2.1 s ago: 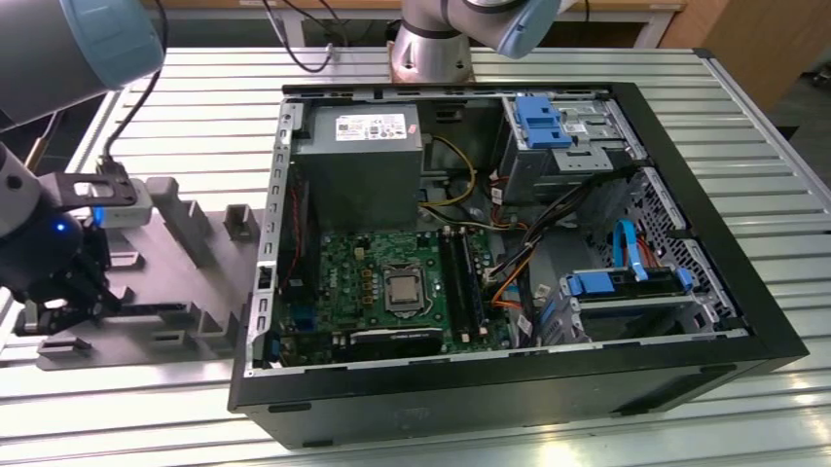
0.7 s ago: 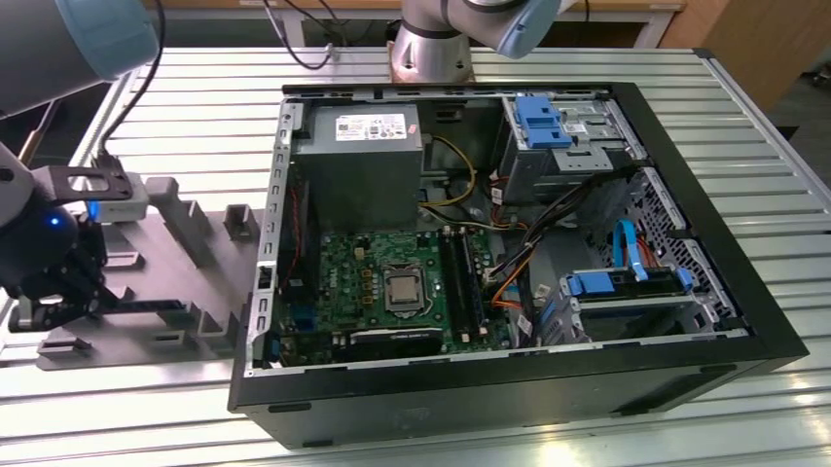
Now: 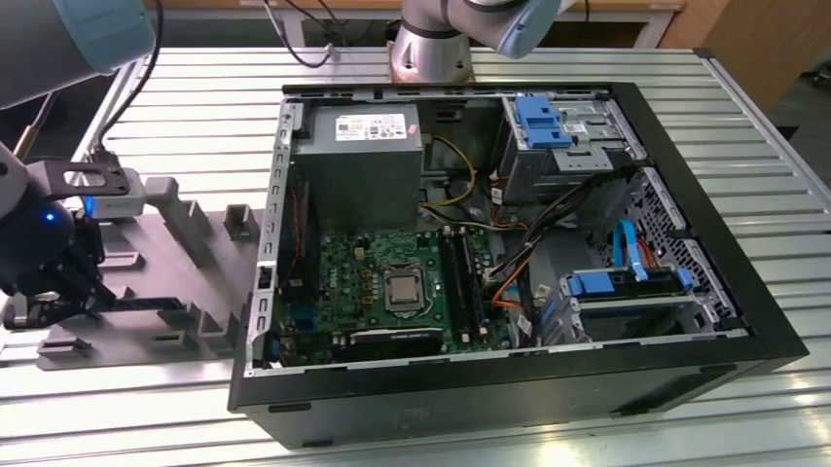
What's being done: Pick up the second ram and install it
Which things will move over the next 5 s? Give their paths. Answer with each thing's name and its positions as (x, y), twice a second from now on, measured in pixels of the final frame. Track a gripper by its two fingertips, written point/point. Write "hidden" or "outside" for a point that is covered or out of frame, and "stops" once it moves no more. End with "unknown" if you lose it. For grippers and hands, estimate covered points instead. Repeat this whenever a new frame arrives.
dark RAM stick: (119, 306) (118, 304) (116, 302) (113, 299) (111, 296) (109, 293) (107, 290) (105, 288) (103, 286) stops
gripper: (104, 307)/(104, 309) (103, 305)/(102, 307) (101, 302)/(100, 304) (99, 300)/(98, 302) (96, 298)/(96, 299) (94, 295)/(93, 296) (91, 291)/(90, 293) (89, 289)/(88, 291) (87, 288)/(87, 289) stops

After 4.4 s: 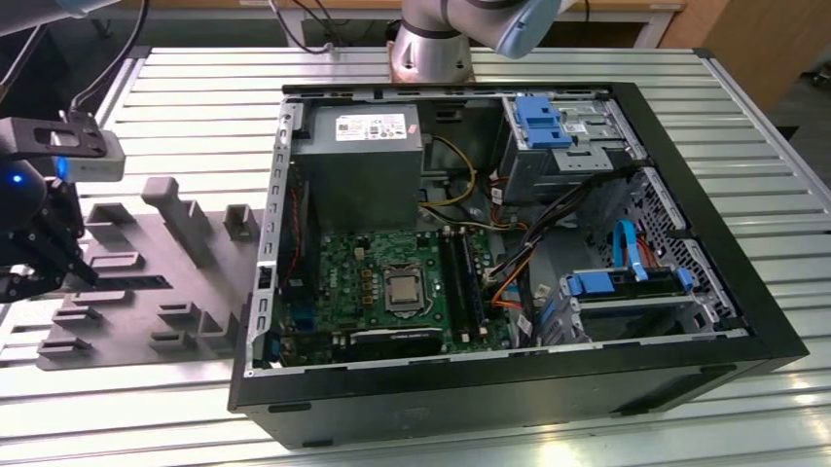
dark RAM stick: (101, 284) (100, 282) (99, 281) (98, 279) (96, 278) (95, 277) (95, 276) stops
gripper: (86, 286)/(85, 287) (84, 284)/(83, 286) (82, 282)/(81, 284) (80, 281)/(79, 282) (78, 279)/(78, 281) (77, 279)/(77, 280) (76, 277)/(75, 279) stops

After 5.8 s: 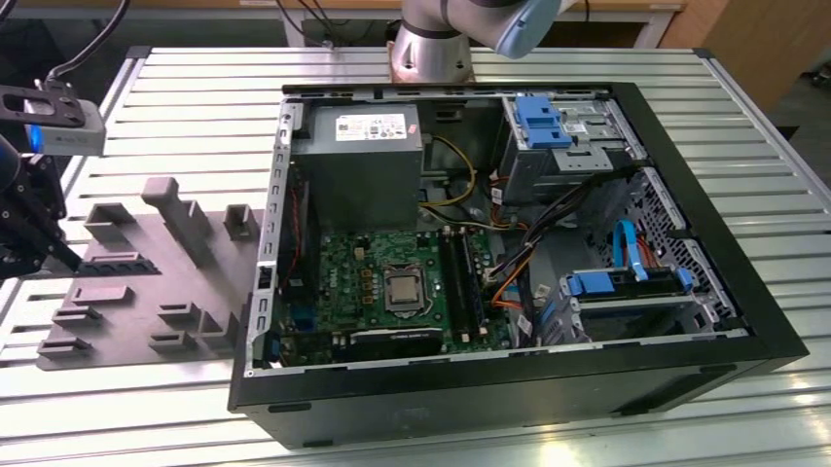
dark RAM stick: (87, 269) (84, 267) (83, 265) (82, 263) (79, 262) (77, 260) (76, 259) (74, 258) (72, 255) stops
gripper: (69, 271)/(68, 272) (66, 269)/(66, 270) (64, 267)/(63, 269) (62, 265)/(61, 267) (60, 263)/(59, 265) (58, 261)/(57, 263) (56, 260)/(55, 262) (54, 258)/(54, 260) stops

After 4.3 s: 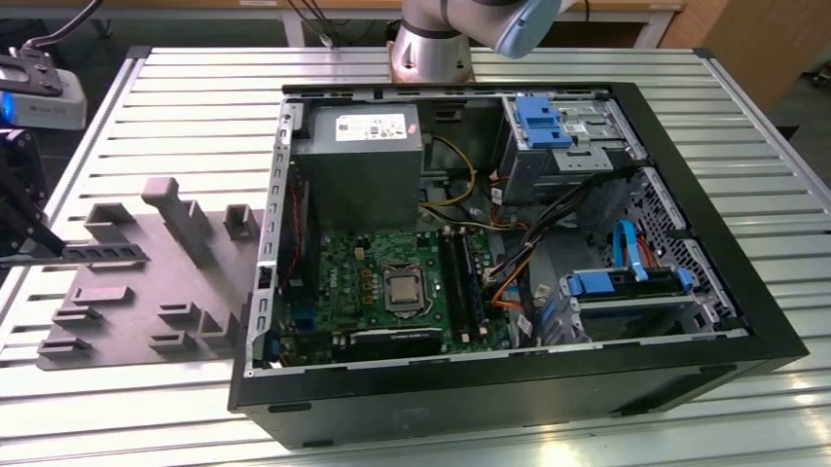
dark RAM stick: (70, 254) (69, 253) (67, 253) (66, 251) (65, 250) (64, 249) (62, 248) (61, 245) (58, 244) stops
gripper: (51, 256)/(51, 257) (50, 255)/(49, 256) (49, 254)/(48, 255) (47, 252)/(47, 254) (46, 250)/(45, 252) (44, 249)/(43, 251) (43, 248)/(42, 250) (41, 247)/(40, 248) (39, 245)/(39, 247) (37, 243)/(36, 245) (34, 241)/(33, 242)

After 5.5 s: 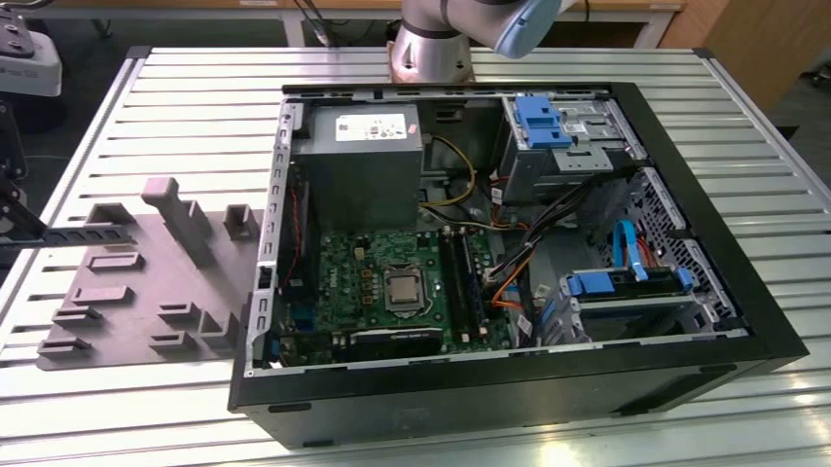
dark RAM stick: (51, 236) (48, 234) (46, 232) (42, 229) (38, 226) (33, 222) (28, 217) (23, 213) (19, 210) (17, 206) (14, 205)
gripper: (31, 238)/(31, 240) (30, 236)/(29, 237) (27, 233)/(26, 235) (23, 230)/(22, 231) (20, 226)/(19, 228) (16, 223)/(15, 224) (11, 218)/(10, 220) (6, 213)/(5, 215) (2, 210)/(1, 212) outside outside

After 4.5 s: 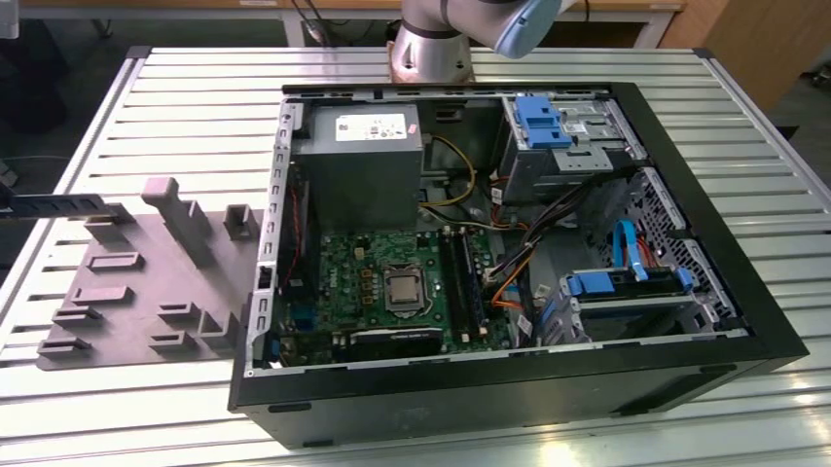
dark RAM stick: (17, 206) (14, 205) (12, 203) (11, 200) (10, 200) (14, 200) (23, 200) (32, 200) (37, 199) (42, 198) (47, 198)
gripper: outside outside outside outside outside outside (3, 200)/(2, 202) (11, 200)/(10, 201) (17, 199)/(16, 201) (23, 199)/(22, 201) (29, 199)/(28, 200)

